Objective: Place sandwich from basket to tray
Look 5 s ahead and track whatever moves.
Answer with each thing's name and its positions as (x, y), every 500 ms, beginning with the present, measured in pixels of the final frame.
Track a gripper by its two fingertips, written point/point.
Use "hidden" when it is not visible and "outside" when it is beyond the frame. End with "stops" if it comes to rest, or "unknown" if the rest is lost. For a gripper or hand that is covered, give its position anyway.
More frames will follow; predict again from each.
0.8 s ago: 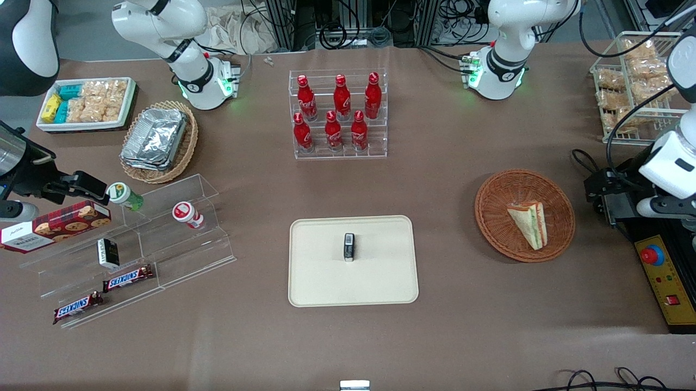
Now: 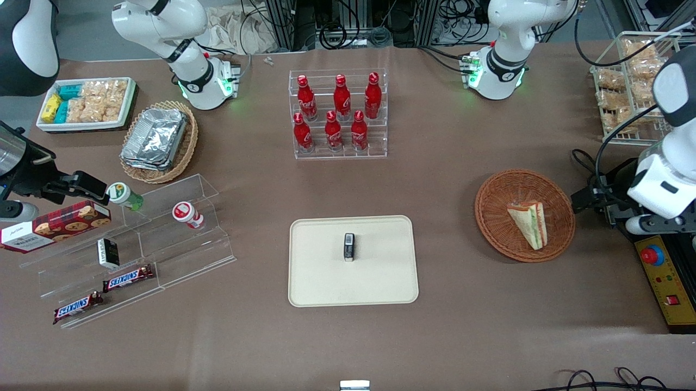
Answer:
wrapped triangular sandwich: (530, 223) (530, 223) (530, 223) (530, 223) (530, 223) (538, 215) (553, 202) (563, 189) (485, 202) (426, 226) (406, 243)
gripper: (574, 211)/(614, 208) (538, 225)/(569, 217) (524, 218)/(554, 209) (518, 219)/(546, 211) (513, 224)/(539, 217) (522, 225)/(532, 221) (543, 213)/(548, 212) (563, 188)/(569, 186) (478, 196)/(483, 195) (417, 230)/(423, 229) (404, 246)/(409, 246)

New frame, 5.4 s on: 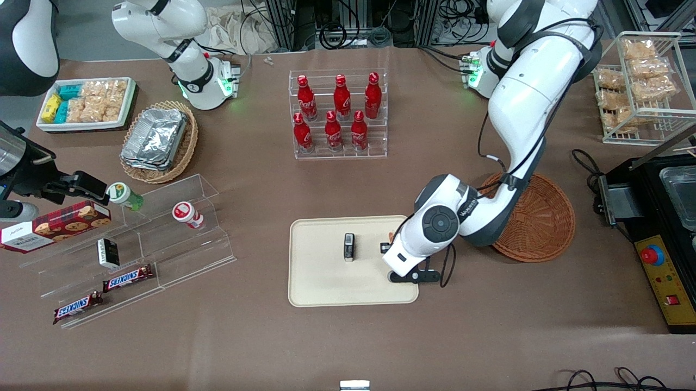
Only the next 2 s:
gripper: (395, 254)/(400, 254) (388, 256)/(408, 255) (409, 255)/(443, 248) (490, 223)/(526, 211) (564, 190)/(604, 187)

